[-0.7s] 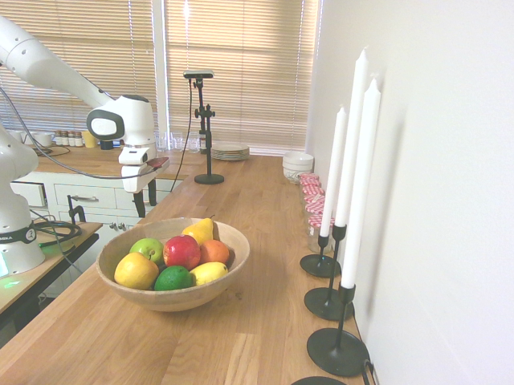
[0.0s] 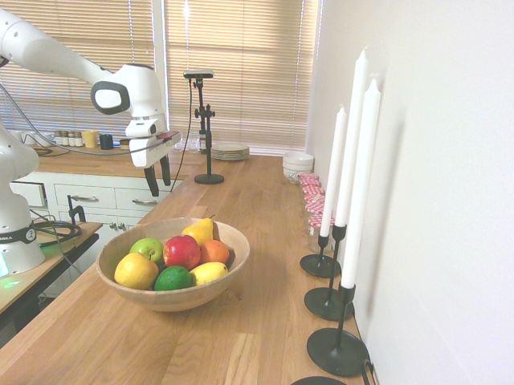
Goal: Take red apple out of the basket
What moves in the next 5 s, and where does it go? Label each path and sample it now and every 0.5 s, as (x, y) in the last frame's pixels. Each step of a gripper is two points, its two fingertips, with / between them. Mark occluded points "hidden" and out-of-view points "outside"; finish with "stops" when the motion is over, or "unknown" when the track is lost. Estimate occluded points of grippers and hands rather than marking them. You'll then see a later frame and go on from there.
red apple: (181, 253) (181, 253) (181, 253) (184, 253) (187, 253) (188, 252) (197, 232) (212, 198) (223, 174) (216, 192) (209, 211)
robot gripper: (156, 197)/(168, 186) (160, 211)/(179, 197) (167, 230)/(192, 213) (176, 264)/(201, 243) (176, 272)/(199, 252) (177, 270)/(200, 250) (189, 247)/(207, 227) (208, 210)/(219, 193) (222, 184)/(227, 170) (214, 202)/(220, 187) (206, 220)/(213, 205)

